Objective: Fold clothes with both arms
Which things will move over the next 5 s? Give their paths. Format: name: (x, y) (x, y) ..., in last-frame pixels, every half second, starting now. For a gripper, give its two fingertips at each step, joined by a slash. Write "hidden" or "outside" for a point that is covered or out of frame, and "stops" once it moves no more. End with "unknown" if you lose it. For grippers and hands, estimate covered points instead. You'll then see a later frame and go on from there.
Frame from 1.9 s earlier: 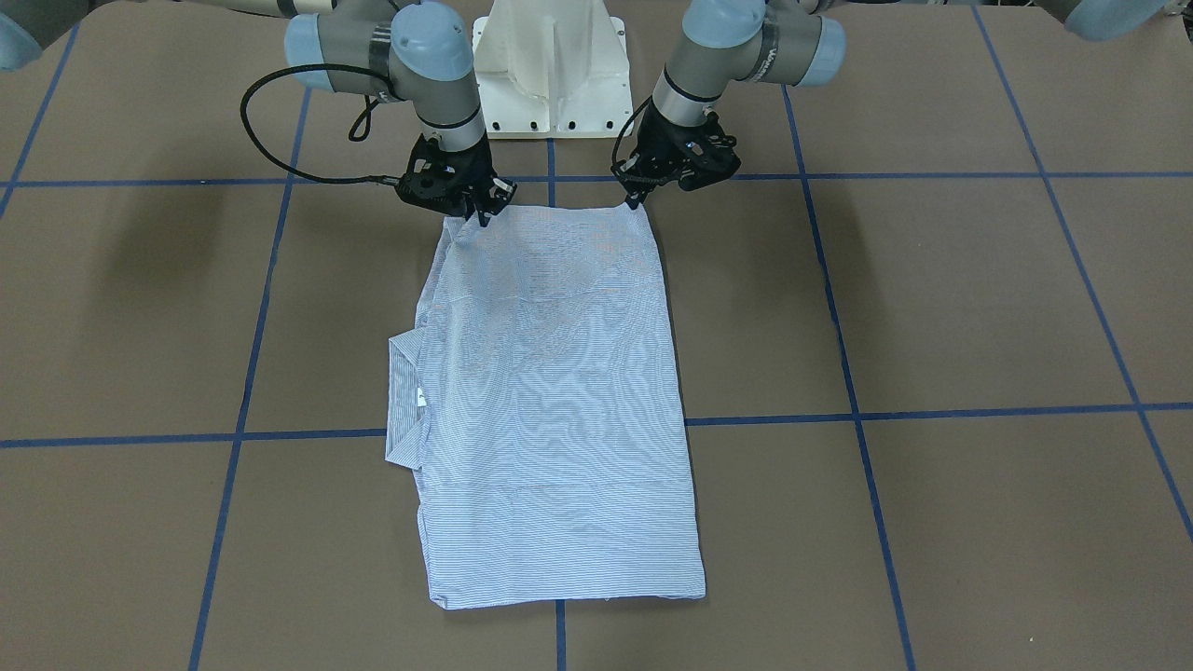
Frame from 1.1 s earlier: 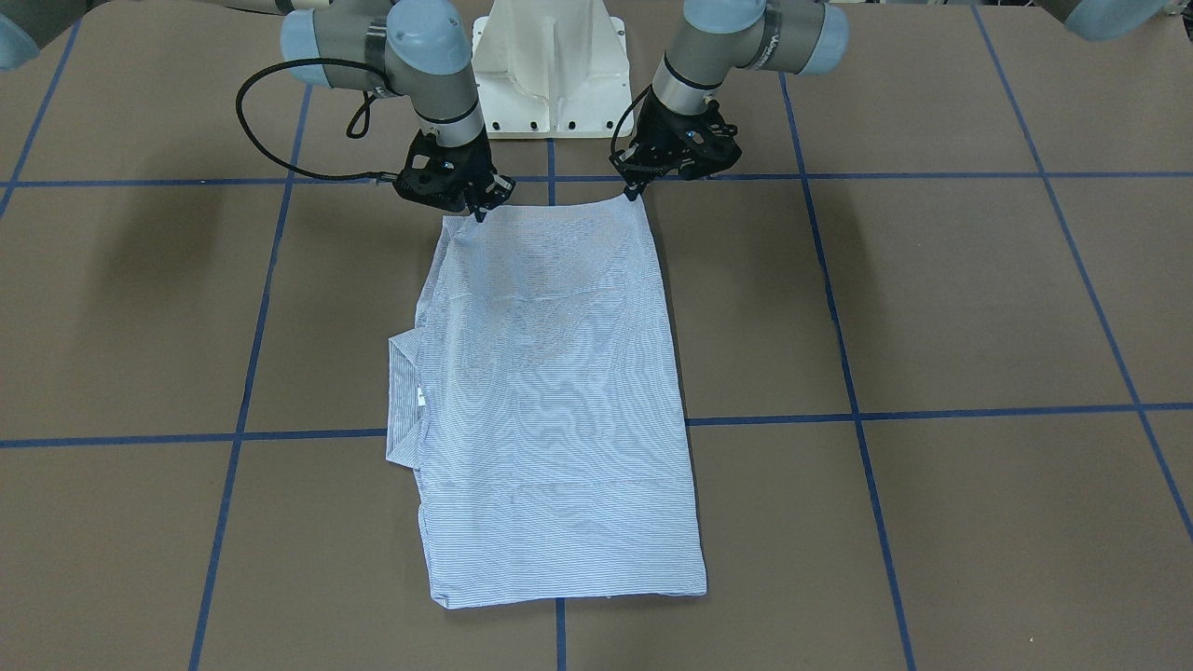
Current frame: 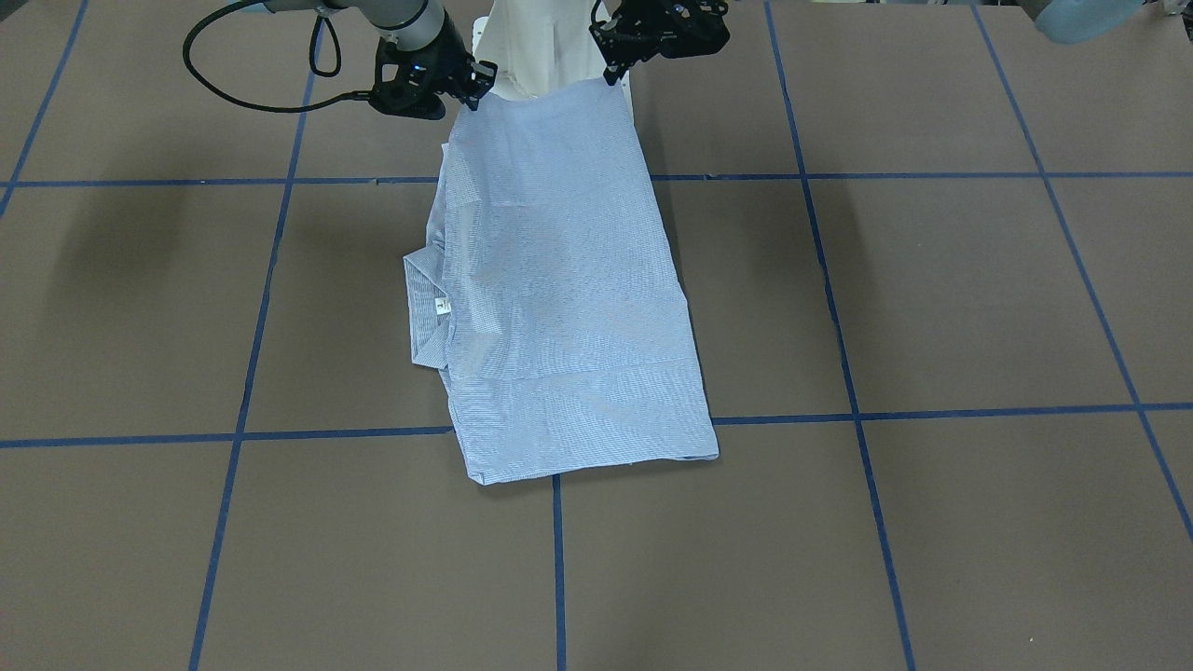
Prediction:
light blue striped shirt: (563, 298) (565, 281) (568, 293) (573, 326) (579, 352) (580, 365) (576, 372) stops
robot's left gripper: (610, 84)/(609, 84) (615, 66)/(615, 66) (632, 107)/(631, 107) (659, 203)/(658, 203) (693, 296)/(692, 296) (706, 321)/(705, 321) (700, 385)/(699, 386) (705, 408)/(704, 408) (723, 407)/(694, 414) (781, 412)/(718, 428) (916, 415)/(845, 418)
robot's right gripper: (475, 107)/(474, 107) (464, 105)/(463, 105) (473, 160)/(471, 160) (477, 257)/(475, 257) (486, 341)/(484, 341) (480, 372)/(478, 372) (486, 423)/(485, 423) (498, 435)/(495, 435) (520, 438)/(490, 433) (548, 431)/(475, 421) (476, 463)/(395, 460)

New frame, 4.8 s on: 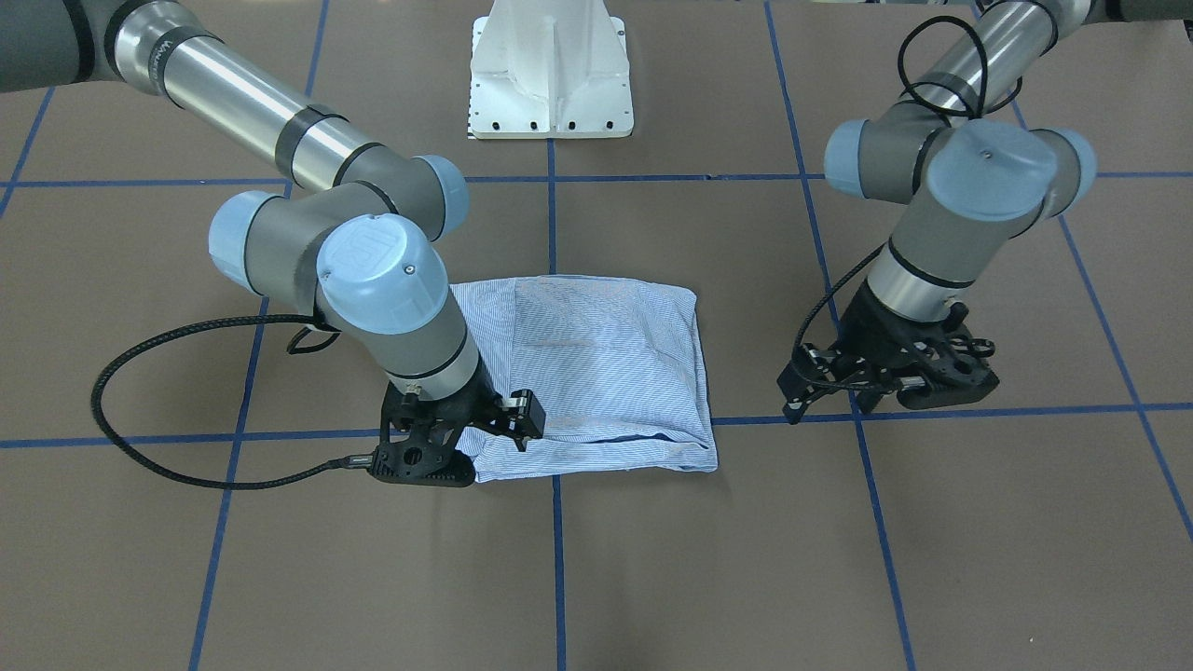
robot's left gripper: (851, 411)/(785, 419) (1054, 424)/(974, 420) outside/(1171, 377) outside outside outside outside outside stops
robot's right gripper: (523, 443)/(447, 438) (346, 484)/(253, 489) (84, 457)/outside outside outside outside outside outside stops

